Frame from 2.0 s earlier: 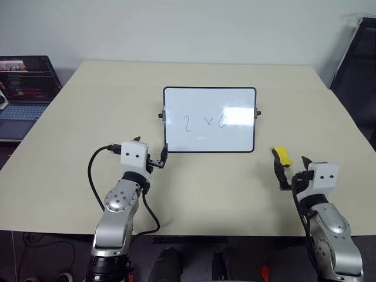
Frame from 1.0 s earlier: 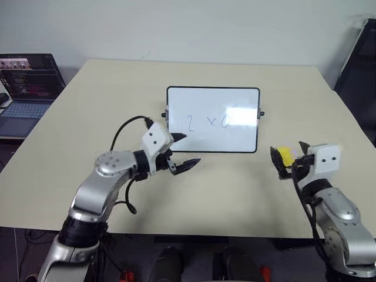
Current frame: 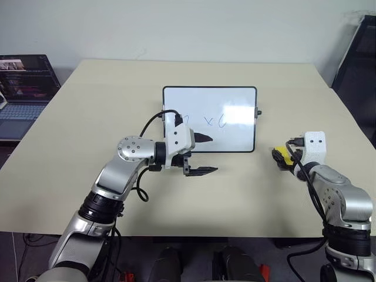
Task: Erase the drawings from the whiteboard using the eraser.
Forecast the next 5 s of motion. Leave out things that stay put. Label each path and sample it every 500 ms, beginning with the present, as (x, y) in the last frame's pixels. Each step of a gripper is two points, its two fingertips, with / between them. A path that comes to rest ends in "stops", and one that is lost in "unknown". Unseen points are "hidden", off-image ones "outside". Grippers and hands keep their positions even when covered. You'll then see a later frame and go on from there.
yellow and black eraser: (282, 156) (282, 156) (283, 157) (243, 126) (226, 114) (224, 125) (230, 115) (229, 122) (226, 121) (223, 120) (225, 132)
left gripper: (213, 140)/(218, 169) (212, 140)/(217, 169) (202, 138)/(211, 164) (178, 127)/(195, 146) (178, 123)/(196, 142) (182, 123)/(199, 142) (182, 123)/(200, 142) (182, 124)/(199, 144) (181, 129)/(198, 149) (179, 135)/(196, 154) (176, 135)/(193, 153)
right gripper: (273, 150)/(297, 147) (273, 151)/(287, 149) (274, 152)/(288, 149) (231, 125)/(246, 122) (218, 113)/(230, 108) (217, 126)/(227, 119) (223, 116)/(233, 109) (221, 124)/(232, 116) (219, 123)/(229, 115) (216, 122)/(226, 114) (217, 134)/(227, 126)

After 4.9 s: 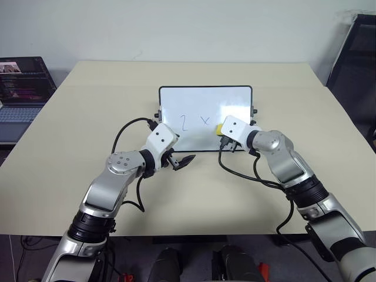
yellow and black eraser: (224, 130) (227, 138) (223, 131) (209, 116) (209, 121) (213, 117) (212, 123) (213, 112) (211, 126) (216, 130) (222, 139)
left gripper: (179, 136)/(196, 155) (162, 134)/(182, 148) (154, 133)/(175, 146) (157, 134)/(177, 148) (160, 133)/(180, 148) (164, 134)/(183, 150) (165, 136)/(184, 152) (166, 137)/(185, 152) (167, 137)/(187, 152) (158, 136)/(179, 149) (147, 134)/(169, 145)
right gripper: (217, 133)/(226, 125) (216, 138)/(229, 133) (211, 129)/(225, 125) (200, 117)/(212, 110) (202, 123)/(211, 115) (205, 120)/(215, 111) (205, 126)/(214, 117) (205, 114)/(215, 106) (204, 129)/(213, 120) (204, 129)/(218, 124) (208, 137)/(223, 134)

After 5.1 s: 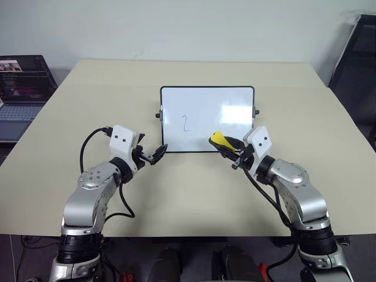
yellow and black eraser: (223, 142) (210, 134) (198, 127) (192, 117) (190, 115) (192, 125) (200, 125) (194, 130) (212, 129) (236, 130) (273, 152)
left gripper: (145, 134)/(167, 144) (148, 134)/(170, 145) (151, 134)/(173, 146) (154, 133)/(176, 147) (157, 135)/(177, 149) (157, 139)/(177, 153) (158, 138)/(178, 152) (159, 137)/(179, 152) (164, 137)/(183, 151) (180, 134)/(197, 151) (220, 142)/(226, 169)
right gripper: (209, 140)/(224, 136) (200, 135)/(211, 129) (190, 130)/(199, 121) (186, 122)/(193, 110) (184, 119)/(190, 108) (186, 130)/(190, 119) (195, 130)/(198, 119) (190, 135)/(193, 124) (205, 134)/(211, 123) (225, 131)/(239, 125) (264, 150)/(278, 146)

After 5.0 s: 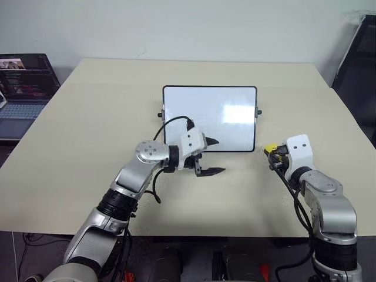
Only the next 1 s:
yellow and black eraser: (273, 152) (282, 157) (278, 157)
left gripper: (220, 142)/(226, 169) (233, 150)/(234, 179) (185, 127)/(202, 146)
right gripper: (264, 150)/(278, 146) (273, 154)/(290, 149) (253, 143)/(279, 135)

